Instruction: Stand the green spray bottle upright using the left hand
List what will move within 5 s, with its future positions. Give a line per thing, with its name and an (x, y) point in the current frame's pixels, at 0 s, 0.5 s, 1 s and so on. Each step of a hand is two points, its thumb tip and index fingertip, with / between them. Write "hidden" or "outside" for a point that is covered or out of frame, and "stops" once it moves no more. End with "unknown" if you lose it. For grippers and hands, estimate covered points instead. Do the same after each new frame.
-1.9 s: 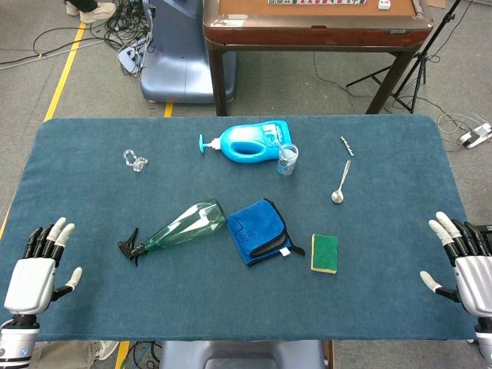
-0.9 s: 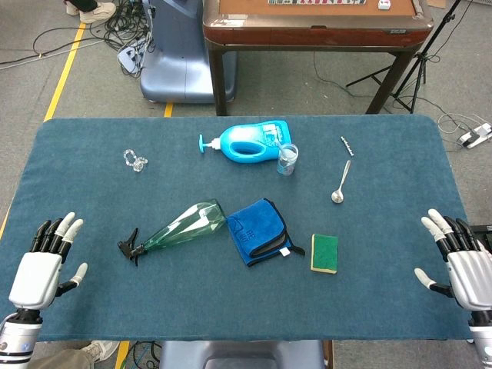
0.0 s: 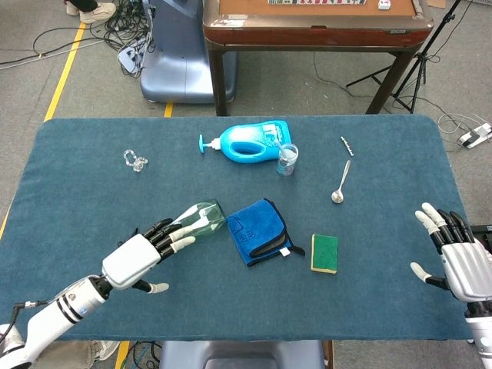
green spray bottle: (179, 229) (179, 229) (179, 229) (175, 228) (166, 238) (150, 238) (145, 236) (145, 236) (145, 236) (145, 235) (147, 229)
left robot hand: (167, 287)/(194, 239) (194, 288)/(223, 240) (208, 273)/(229, 228) (209, 261)/(225, 218) (191, 245)/(202, 204) (165, 228)/(167, 190) (153, 221)/(152, 184) (131, 222)/(152, 182) (133, 221)/(156, 194) (136, 215)/(155, 191) (126, 211)/(141, 191)

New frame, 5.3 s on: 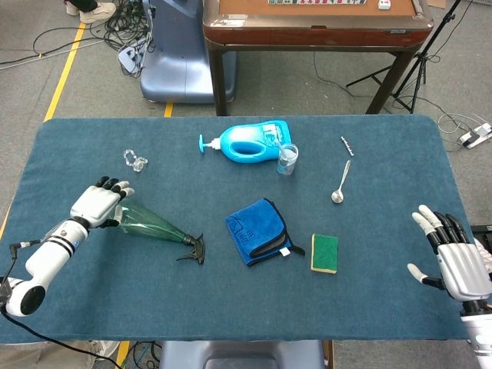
green spray bottle: (148, 225) (148, 225) (148, 225) (147, 225) (146, 224) (158, 219) (173, 209) (174, 197) (167, 193) (160, 195) (158, 197)
left robot hand: (120, 209)/(133, 191) (139, 234)/(158, 207) (151, 240)/(170, 215) (157, 239)/(173, 219) (159, 238)/(173, 219) (166, 231)/(178, 209) (175, 218)/(179, 191) (173, 203)/(169, 175) (166, 198)/(157, 172) (158, 202)/(149, 174) (156, 206)/(149, 170)

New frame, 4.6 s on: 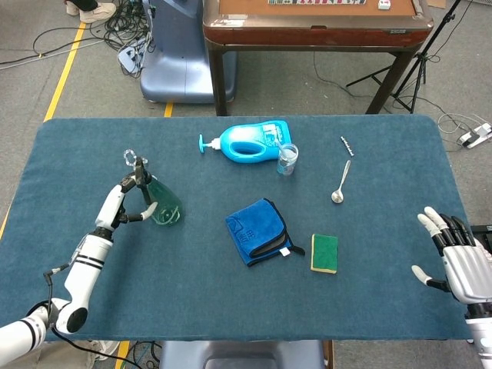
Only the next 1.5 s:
left robot hand: (156, 204)/(148, 175) (156, 207)/(150, 168) (151, 211)/(137, 168) (123, 215)/(111, 172)

